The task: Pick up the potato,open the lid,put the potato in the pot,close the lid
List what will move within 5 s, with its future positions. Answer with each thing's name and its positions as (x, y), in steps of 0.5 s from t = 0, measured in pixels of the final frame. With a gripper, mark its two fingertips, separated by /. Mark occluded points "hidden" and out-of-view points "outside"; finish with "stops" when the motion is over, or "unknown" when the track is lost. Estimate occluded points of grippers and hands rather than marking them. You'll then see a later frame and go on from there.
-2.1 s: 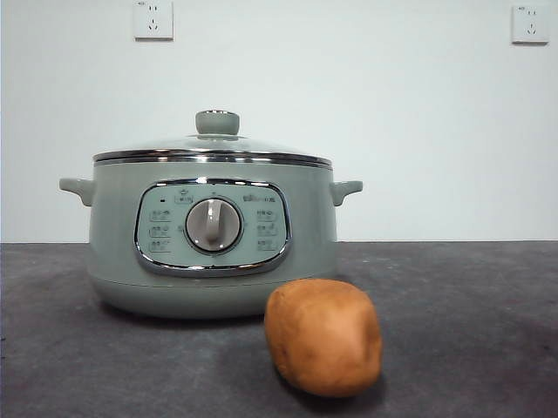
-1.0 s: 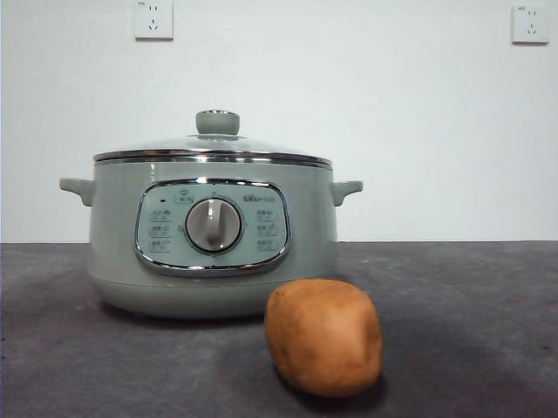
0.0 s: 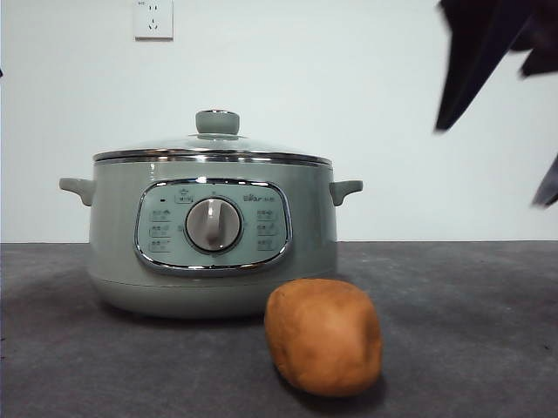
orange-brown potato: (323, 337) (323, 337) (333, 328) (358, 305) (514, 96) (520, 51) (426, 35) (243, 82) (227, 176) hidden hidden
glass lid with green knob: (214, 145) (214, 145) (214, 145) (214, 145) (214, 145) (212, 140) (178, 109) (51, 69) (8, 79) (31, 76) (106, 94)
left gripper: (0, 80)/(2, 75) (0, 103)/(18, 90) (30, 101)/(75, 69) (110, 81)/(167, 24) (196, 130)/(257, 111) (199, 125)/(246, 126) (161, 86)/(204, 88) (33, 41)/(66, 48) (0, 51)/(8, 53) (16, 49)/(45, 52) (88, 71)/(135, 74)
right gripper: (440, 131)/(536, 206) (316, 234)/(432, 274) (266, 295)/(386, 306) (305, 311)/(396, 301) (473, 104)/(556, 96) (485, 49)/(550, 49) (377, 31)/(469, 38) (211, 80)/(271, 91) (198, 187)/(260, 194) (194, 206)/(275, 218) outside

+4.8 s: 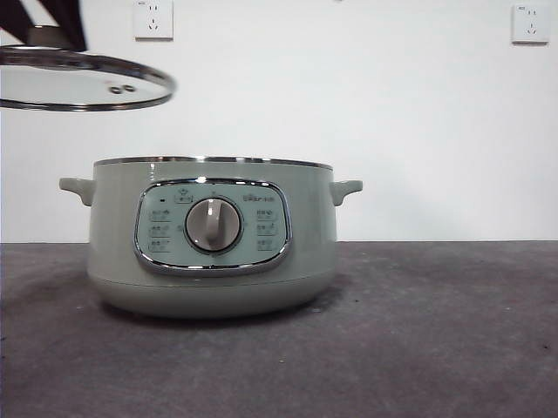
glass lid with green knob: (58, 74) (166, 119) (210, 139) (213, 143) stops
left gripper: (36, 47)/(84, 50) (152, 101)/(199, 103) (199, 125)/(244, 126) (202, 131)/(245, 132) (143, 71)/(188, 52) outside outside outside outside outside outside

